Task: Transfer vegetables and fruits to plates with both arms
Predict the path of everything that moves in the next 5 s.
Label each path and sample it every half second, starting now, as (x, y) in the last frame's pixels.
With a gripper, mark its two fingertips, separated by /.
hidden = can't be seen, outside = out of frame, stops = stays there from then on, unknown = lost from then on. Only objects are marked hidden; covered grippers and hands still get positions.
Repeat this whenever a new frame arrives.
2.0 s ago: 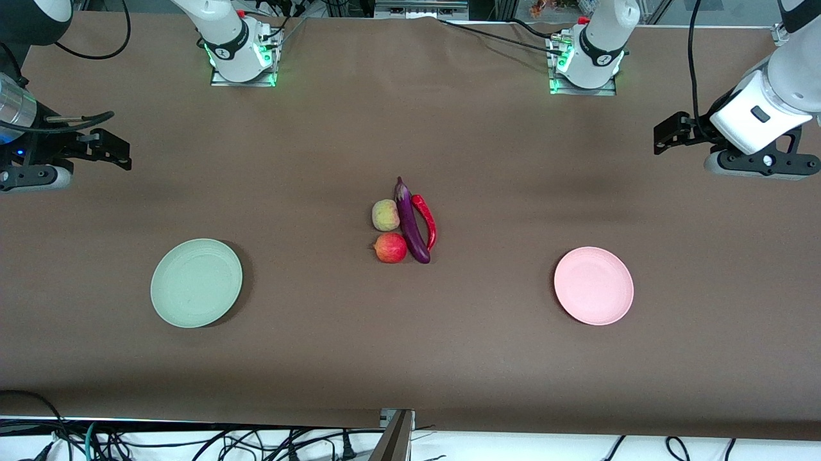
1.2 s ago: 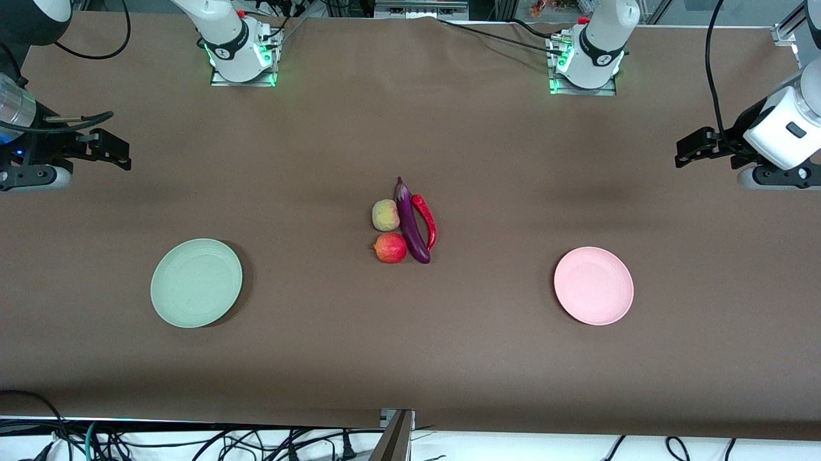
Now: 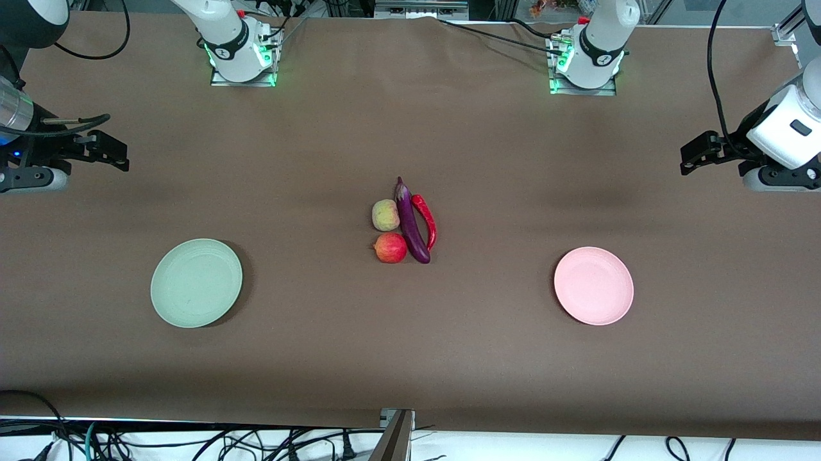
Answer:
robot's left gripper: (683, 170)/(737, 171) (676, 166)/(729, 168) (666, 157)/(719, 160) (661, 142)/(714, 145) stops
robot's right gripper: (72, 170)/(124, 167) (73, 170)/(126, 167) (73, 170)/(126, 167) (73, 171)/(126, 167) (73, 171)/(126, 167) (74, 171)/(127, 168) (74, 171)/(127, 168) (74, 172)/(127, 168) (75, 172)/(127, 168) (78, 172)/(130, 168) (95, 180)/(145, 175)

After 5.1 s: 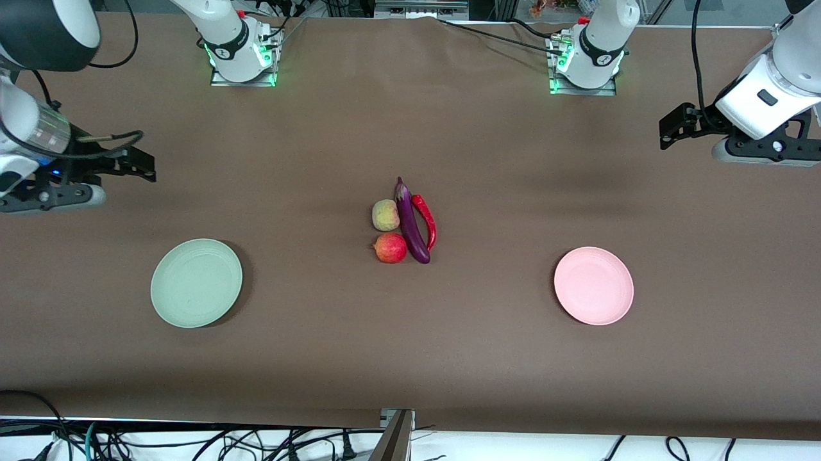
yellow-pink peach: (386, 215) (386, 215) (386, 215) (386, 215) (386, 215) (386, 215) (386, 215) (386, 215) (386, 216) (387, 217) (365, 226)
robot's left gripper: (663, 145)/(716, 148) (660, 147)/(714, 150) (660, 148)/(713, 151) (653, 146)/(706, 151) (651, 146)/(704, 151) (650, 145)/(704, 150) (651, 145)/(704, 150) (651, 145)/(705, 150) (651, 145)/(705, 150) (652, 146)/(705, 151) (637, 166)/(688, 172)
robot's right gripper: (103, 184)/(152, 178) (130, 193)/(177, 186) (206, 203)/(248, 201) (310, 220)/(347, 222) (350, 210)/(385, 212) (367, 209)/(400, 210) (370, 206)/(403, 207) (372, 207)/(405, 208) stops

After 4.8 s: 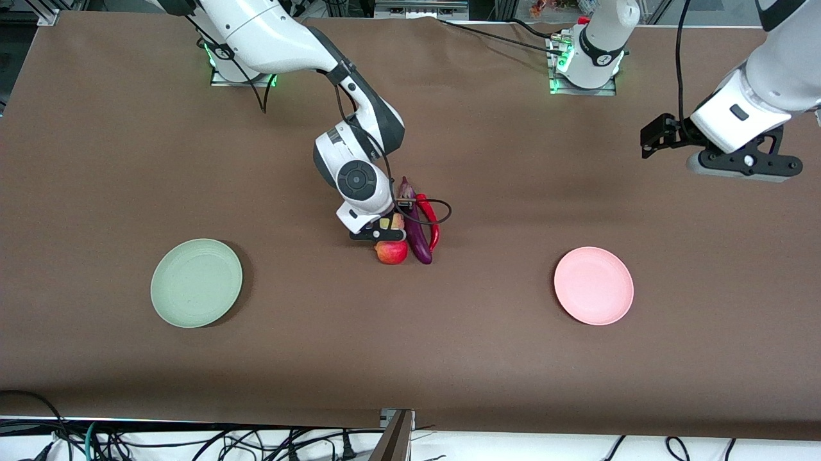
yellow-pink peach: (389, 219) (329, 237) (270, 254) (221, 269) (204, 276) (187, 283) (173, 288) (172, 287) (172, 287) hidden (172, 287)
red chili pepper: (430, 220) (430, 220) (430, 220) (430, 220) (430, 220) (430, 220) (431, 221) (436, 225) (469, 237) (530, 255) (563, 265)
robot's left gripper: (645, 154)/(697, 159) (623, 179)/(670, 185) (603, 181)/(645, 188) (477, 196)/(516, 194) (432, 212)/(464, 204) (428, 219)/(459, 209) (430, 228)/(455, 220) (438, 227)/(445, 224) (474, 248)/(480, 246) (552, 273)/(559, 273) (569, 277)/(576, 277)
robot's right gripper: (378, 211)/(401, 211) (351, 212)/(376, 212) (252, 245)/(278, 241) (192, 260)/(218, 256) (161, 272)/(186, 268) (157, 277)/(182, 273) (156, 280)/(185, 275) (149, 283)/(186, 276) (187, 284)/(222, 276) (260, 268)/(296, 265) (322, 252)/(358, 253)

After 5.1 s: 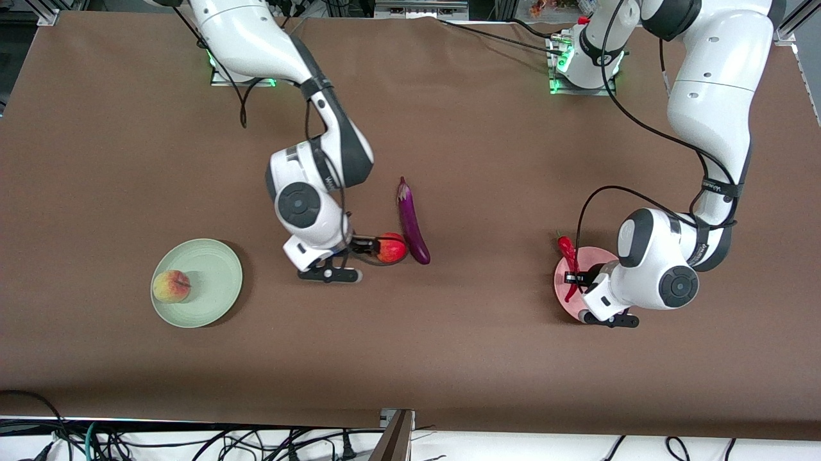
red pomegranate: (390, 247) (390, 247) (390, 247) (390, 247) (385, 252) (352, 264) (271, 278) (203, 289) (208, 289) stops
purple eggplant: (412, 224) (412, 224) (412, 224) (412, 224) (412, 224) (412, 224) (412, 224) (412, 224) (414, 224) (421, 229) (450, 241)
robot's left gripper: (569, 277)/(576, 278) (568, 280)/(589, 283) (553, 279)/(584, 283) (509, 261)/(541, 258) (467, 246)/(497, 237) (432, 237)/(461, 223) (411, 231)/(439, 215) (402, 227)/(430, 212) (398, 222)/(425, 208) (405, 222)/(416, 215) (436, 240)/(448, 235)
robot's right gripper: (333, 251)/(368, 253) (370, 241)/(404, 245) (374, 244)/(408, 247) (374, 246)/(408, 249) (375, 248)/(403, 250) (341, 263)/(371, 264) (230, 285)/(262, 279) (181, 291)/(212, 283) (188, 294)/(218, 285) (191, 292)/(221, 285) (189, 294)/(225, 285)

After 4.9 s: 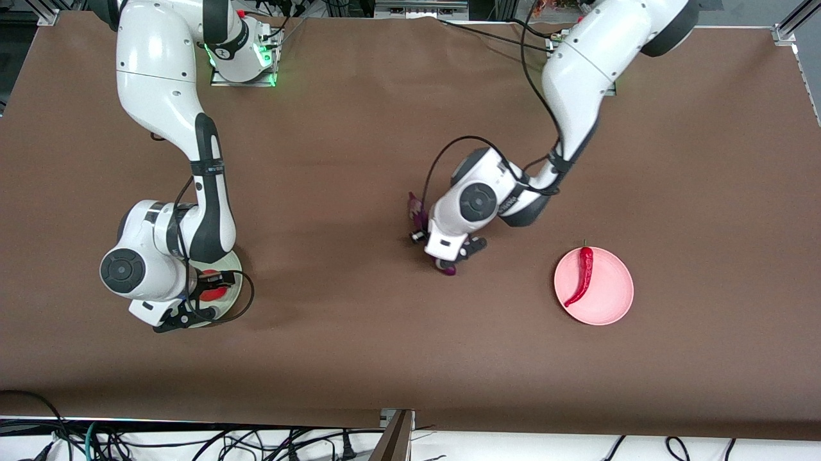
purple eggplant: (431, 237) (506, 254) (559, 264) (606, 273) (602, 270) stops
robot's left gripper: (419, 234)/(430, 228) (501, 252)/(513, 249) (581, 263)/(593, 264) (600, 263)/(611, 265) (593, 261)/(610, 264) (591, 263)/(617, 268) (593, 265)/(624, 272) (618, 238)/(659, 252) (634, 199)/(683, 213) (661, 141)/(718, 149) (667, 143)/(721, 147)
robot's right gripper: (190, 293)/(225, 284) (179, 285)/(217, 275) (162, 241)/(204, 232) (132, 177)/(181, 173) (81, 143)/(134, 141) (89, 140)/(141, 139) (89, 145)/(140, 144) stops

